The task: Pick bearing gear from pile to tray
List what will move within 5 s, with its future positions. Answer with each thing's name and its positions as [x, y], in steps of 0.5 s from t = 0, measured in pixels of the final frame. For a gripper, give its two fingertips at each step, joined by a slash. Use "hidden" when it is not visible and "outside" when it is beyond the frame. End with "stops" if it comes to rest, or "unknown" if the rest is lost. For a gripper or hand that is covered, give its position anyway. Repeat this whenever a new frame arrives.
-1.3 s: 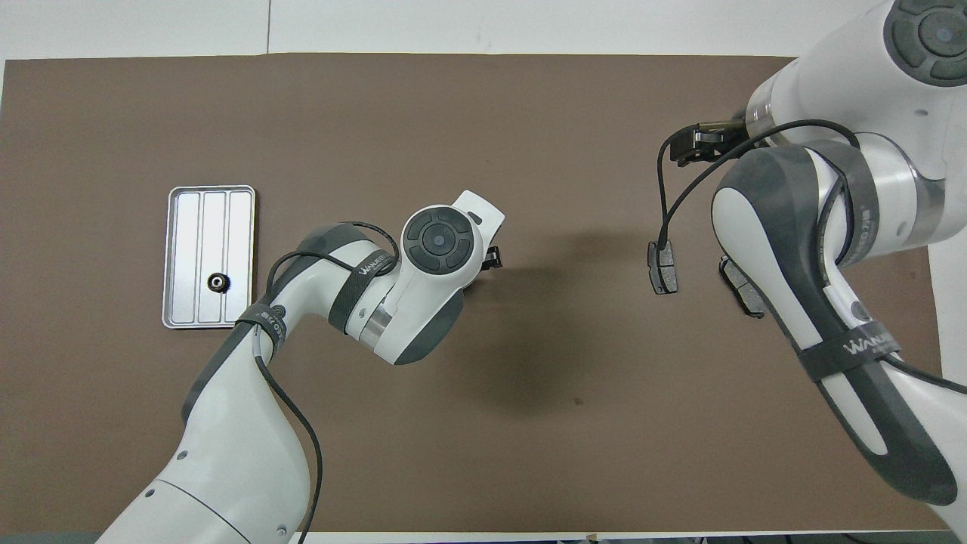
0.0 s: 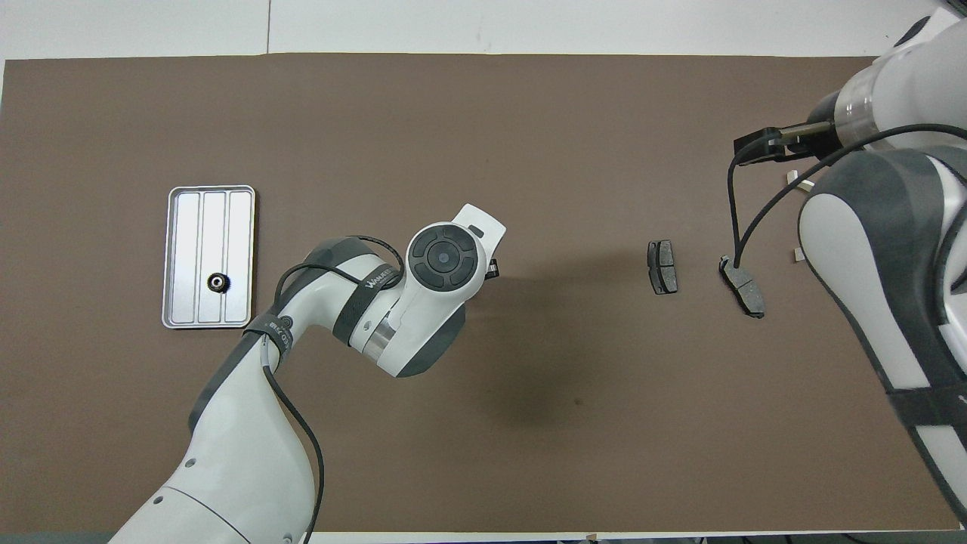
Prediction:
small black bearing gear: hidden hidden [261, 192] [201, 209] [213, 225] [217, 232] [222, 235] stops
robot's left gripper: [462, 276]/[449, 279] [427, 248]/[413, 252] [283, 210]/[268, 212] [200, 218]/[184, 219] [213, 230]/[199, 230] [216, 233]/[201, 234] [225, 235]/[212, 235] stops
robot's right gripper: [816, 149]/[743, 157] [883, 193]/[800, 199] [902, 237]/[816, 244] [901, 237]/[816, 244] [899, 238]/[814, 246] [899, 238]/[813, 246] [900, 238]/[815, 245] [899, 228]/[814, 236] [895, 227]/[810, 235] [891, 230]/[806, 238] [888, 230]/[803, 239]

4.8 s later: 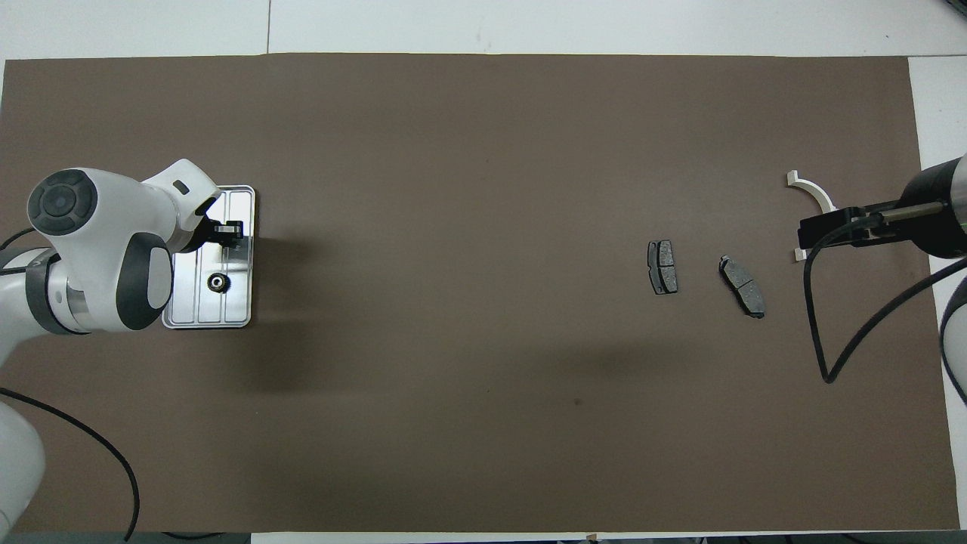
robot's left gripper: [230, 234]/[217, 234] [231, 234]/[217, 234] [246, 234]/[194, 235] [232, 235]/[177, 236] [205, 236]/[145, 235] [156, 230]/[86, 230] [129, 299]/[51, 299] [105, 268]/[19, 267] [108, 256]/[24, 254] [108, 248]/[23, 246] [109, 246]/[24, 244]

